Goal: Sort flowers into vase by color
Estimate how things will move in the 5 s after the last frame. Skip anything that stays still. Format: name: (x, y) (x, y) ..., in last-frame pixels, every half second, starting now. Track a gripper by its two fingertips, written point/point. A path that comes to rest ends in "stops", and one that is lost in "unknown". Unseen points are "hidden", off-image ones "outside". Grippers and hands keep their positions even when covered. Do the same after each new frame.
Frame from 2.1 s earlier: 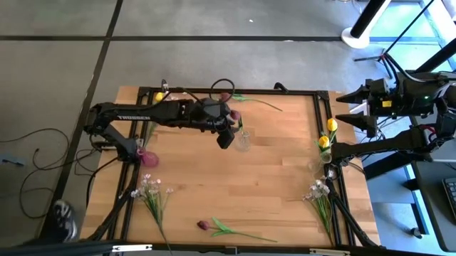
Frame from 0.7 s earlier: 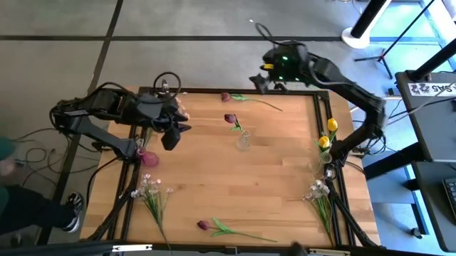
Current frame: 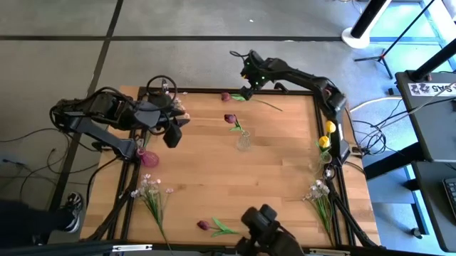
dark purple tulip: (246, 100) (246, 100) (239, 83) (235, 70) (238, 75) (242, 100) (243, 102) (244, 104) (243, 107) (238, 112) (238, 119)
robot's left gripper: (184, 113)/(189, 120) (187, 105)/(192, 111) (188, 106)/(193, 113) (185, 114)/(190, 122) (185, 125)/(190, 133) (185, 134)/(190, 141) (187, 129)/(192, 136) (194, 115)/(200, 120) (194, 115)/(200, 121) (193, 115)/(199, 121) (191, 117)/(196, 121)
robot's right gripper: (243, 94)/(251, 85) (247, 102)/(252, 95) (248, 97)/(248, 96) (235, 65)/(235, 65) (240, 81)/(240, 81) (245, 108)/(245, 108) (266, 112)/(266, 112) (251, 107)/(251, 107) (241, 104)/(241, 104) (238, 110)/(238, 109) (243, 119)/(243, 119)

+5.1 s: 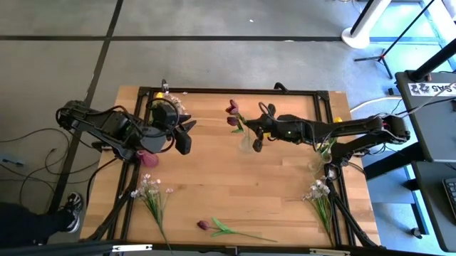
dark purple tulip: (239, 120) (239, 127) (247, 130) (245, 132) stops
dark purple tulip: (230, 230) (230, 230) (230, 230) (230, 230) (230, 230) (230, 230) (230, 230) (230, 230) (230, 229) (230, 225) (230, 220)
dark purple tulip: (239, 129) (244, 137) stops
robot's left gripper: (191, 117)/(195, 121) (189, 120)/(193, 125) (189, 121)/(193, 126) (191, 132)/(194, 137) (191, 171)/(192, 178) (192, 193)/(193, 199) (199, 183)/(200, 188) (200, 181)/(202, 185) (197, 181)/(199, 185) (194, 181)/(196, 186) (187, 194)/(188, 199)
robot's right gripper: (243, 124)/(243, 123) (242, 131)/(245, 124) (252, 131)/(255, 121) (260, 142)/(261, 129) (269, 160)/(268, 146) (271, 199)/(268, 185) (280, 250)/(275, 235) outside/(259, 253) (250, 246)/(249, 233) (241, 232)/(241, 220) (251, 213)/(251, 201)

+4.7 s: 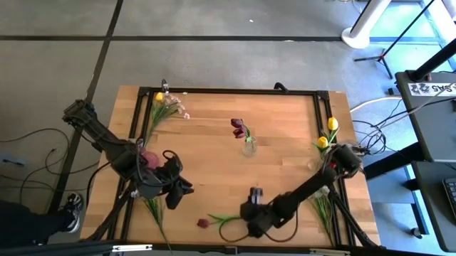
dark purple tulip: (230, 220) (230, 220) (230, 220) (230, 217) (238, 184) (252, 133) (266, 82) (260, 88) (256, 95) (256, 104) (257, 114)
robot's left gripper: (192, 187)/(193, 191) (189, 193)/(190, 199) (193, 181)/(194, 187) (193, 177)/(195, 183) (187, 163)/(189, 168) (192, 157)/(194, 162) (197, 139)/(200, 143) (198, 123)/(202, 126) (197, 117)/(201, 119) stops
robot's right gripper: (243, 219)/(244, 207) (237, 225)/(236, 212) (225, 225)/(223, 213) (226, 217)/(226, 215) (218, 198)/(218, 198) (251, 128)/(251, 127) (261, 85)/(261, 85) (252, 87)/(252, 87) (253, 100)/(253, 100) (257, 107)/(257, 107) (255, 114)/(255, 113)

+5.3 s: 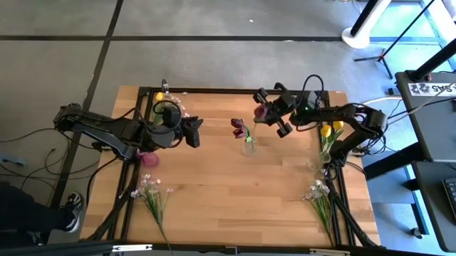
dark purple tulip: (257, 119) (253, 129) (247, 132) (247, 131) (244, 134) stops
robot's left gripper: (198, 117)/(203, 120) (198, 118)/(203, 121) (201, 124)/(205, 127) (197, 128)/(201, 131) (191, 131)/(196, 134) (198, 138)/(202, 141) (189, 129)/(194, 132) (185, 112)/(189, 115) (184, 118)/(188, 122) (182, 123)/(186, 127) (177, 122)/(181, 126)
robot's right gripper: (255, 120)/(255, 120) (252, 129)/(251, 129) (247, 133)/(245, 131) (250, 132)/(245, 126) (264, 121)/(258, 113) (282, 127)/(275, 116) (297, 124)/(291, 114) (284, 92)/(287, 86) (271, 89)/(274, 88) (257, 93)/(260, 90) (253, 94)/(257, 90)

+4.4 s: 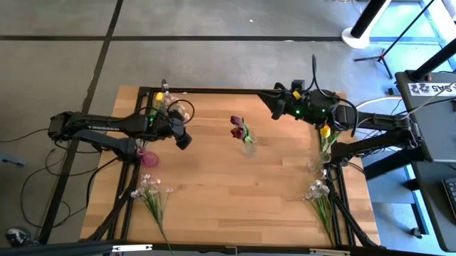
pale pink blossom bunch: (167, 112) (167, 112) (167, 112) (167, 112) (167, 112) (168, 111) (178, 101) (182, 97) (177, 110) (142, 114) (113, 108)
robot's left gripper: (183, 123)/(186, 127) (178, 122)/(182, 126) (174, 125)/(178, 129) (174, 117)/(179, 120) (158, 115)/(165, 118) (160, 111)/(166, 112) (174, 109)/(174, 109) (180, 94)/(180, 94) (178, 117)/(178, 117) (146, 123)/(146, 123) (125, 116)/(125, 116)
robot's right gripper: (259, 93)/(262, 90) (253, 93)/(257, 89) (251, 101)/(254, 94) (256, 102)/(254, 96) (264, 143)/(257, 134) (268, 146)/(260, 137) (268, 146)/(260, 137) (268, 146)/(260, 138) (270, 146)/(262, 137) (257, 140)/(254, 134) (250, 133)/(250, 127)

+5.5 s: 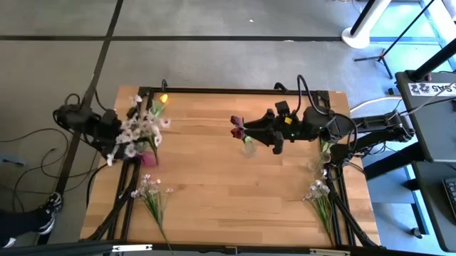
pale pink blossom bunch: (140, 133) (133, 124) (130, 119) (131, 120) (133, 121) (134, 123) (136, 126) (136, 129) (138, 137) (137, 142) (135, 143)
robot's left gripper: (147, 139)/(147, 139) (144, 128)/(144, 128) (134, 126)/(134, 126) (136, 127)/(136, 127) (133, 128)/(133, 128) (132, 128)/(132, 128) (135, 127)/(135, 127) (138, 131)/(138, 131) (138, 141)/(137, 142) (129, 145)/(127, 150) (111, 166)/(110, 169)
robot's right gripper: (244, 131)/(244, 126) (244, 137)/(243, 132) (245, 141)/(244, 137) (244, 140)/(243, 137) (244, 137)/(243, 135) (241, 137)/(240, 134) (238, 139)/(237, 136) (238, 140)/(237, 137) (239, 141)/(237, 138) (238, 141)/(237, 138) (233, 144)/(233, 142)

